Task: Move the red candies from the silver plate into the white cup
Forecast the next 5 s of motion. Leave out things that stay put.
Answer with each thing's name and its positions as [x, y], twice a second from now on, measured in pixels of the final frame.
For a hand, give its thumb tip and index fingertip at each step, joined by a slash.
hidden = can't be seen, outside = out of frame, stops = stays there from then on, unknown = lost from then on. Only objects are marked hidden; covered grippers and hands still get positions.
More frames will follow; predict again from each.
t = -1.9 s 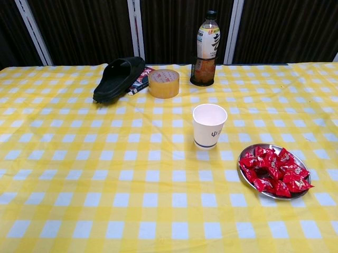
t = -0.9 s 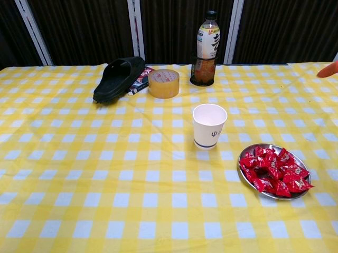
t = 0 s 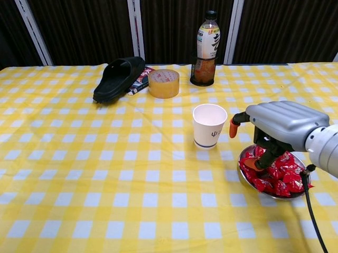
red candy: [248, 161] [248, 161] [249, 161] [251, 156] [237, 122] [216, 101] hidden hidden hidden hidden hidden
red candy: [260, 163] [260, 163] [260, 163] [258, 162] [256, 162] [256, 162] stops
right robot hand: [245, 162]/[232, 137] [255, 171]/[243, 148] [259, 173]/[250, 155] [255, 162]/[250, 151] [237, 127]/[234, 118] [215, 106]/[212, 96] [205, 109]/[199, 97] [224, 120]/[212, 98] [262, 148]/[246, 121] [281, 168]/[265, 142] [275, 172]/[261, 151]

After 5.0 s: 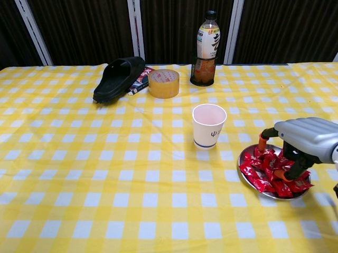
red candy: [264, 153] [268, 155] [268, 156] [264, 147] [245, 105] [222, 91] [210, 97] [211, 102] [210, 112] [206, 121] [206, 121]
red candy: [269, 161] [266, 163] [265, 165] [261, 157] [242, 116] [219, 101] [207, 106] [209, 110] hidden hidden hidden
red candy: [272, 173] [272, 172] [272, 171] [268, 167] stops
right robot hand: [275, 172]/[261, 151] [272, 168]/[264, 154] [269, 164]/[264, 156] [264, 153]/[259, 146] [245, 111]/[240, 104] [221, 97]/[217, 90] [209, 103]/[206, 96] [210, 108]/[207, 101] [211, 108]/[205, 104] [221, 109]/[210, 98] [266, 134]/[242, 96]

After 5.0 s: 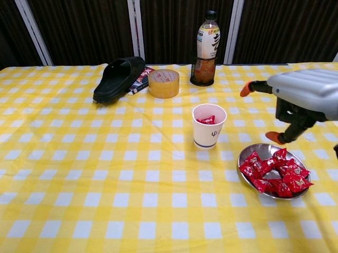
red candy: [255, 161] [255, 161] [255, 161] [257, 164] [260, 166] [254, 149] [234, 114] [217, 105] [208, 117] [206, 122] [206, 122]
right robot hand: [266, 134]/[242, 96] [276, 162]/[257, 134] [268, 171]/[253, 148] [263, 174]/[253, 156] [260, 173]/[256, 161] [253, 155]/[250, 144] [233, 120]/[231, 109] [216, 112]/[215, 100] [209, 114]/[205, 100] [219, 119]/[211, 104] [257, 152]/[245, 135]

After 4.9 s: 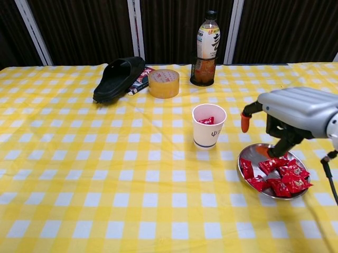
red candy: [281, 155] [281, 155] [281, 155] [281, 155] [277, 157] [274, 165] [271, 164] [271, 163] [266, 153] [254, 128] [233, 103]
red candy: [287, 168] [287, 168] [287, 168] [287, 167] [286, 167] [281, 170] [277, 172] [274, 172] [271, 161] [260, 136] [236, 111]
red candy: [269, 165] [269, 165] [269, 165] [269, 165] [267, 166] [258, 164] [255, 163] stops
right robot hand: [256, 148]/[245, 132] [263, 169]/[248, 146] [271, 183]/[252, 154] [283, 177]/[261, 141] [290, 179]/[274, 150] [288, 179]/[278, 161] [284, 177]/[279, 164] [282, 174]/[279, 164] [278, 163]/[276, 154] [265, 138]/[264, 129] [242, 113]/[242, 104]

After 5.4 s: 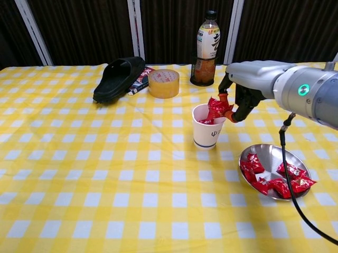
red candy: [217, 105] [213, 107] [208, 117] [207, 121] stops
red candy: [219, 111] [215, 114] [213, 118] stops
red candy: [291, 171] [291, 171] [291, 171] [291, 171] [291, 171] [291, 171] [291, 171] [292, 171] [295, 173] [296, 176] [284, 154]
right robot hand: [224, 113]/[224, 105] [220, 115]/[220, 107] [218, 114]/[216, 111] [219, 110]/[212, 102] [247, 141]/[234, 121] [271, 163]/[255, 140] [285, 175]/[270, 152] [290, 179]/[277, 160] [291, 179]/[284, 170] [286, 179]/[286, 174] [274, 158]/[275, 153]

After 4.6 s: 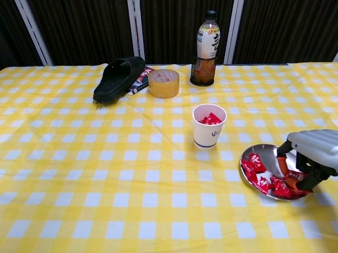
red candy: [296, 176] [282, 149] [261, 122] [225, 108] [207, 113] [202, 117] stops
right robot hand: [285, 179]/[286, 174] [272, 153]/[272, 148] [252, 125]/[253, 121] [218, 112]/[219, 108] [203, 111]/[202, 106] [207, 113]/[199, 103] [238, 132]/[228, 120] [268, 160]/[256, 145] [284, 181]/[269, 162] [289, 188]/[274, 167] [294, 191]/[280, 171]

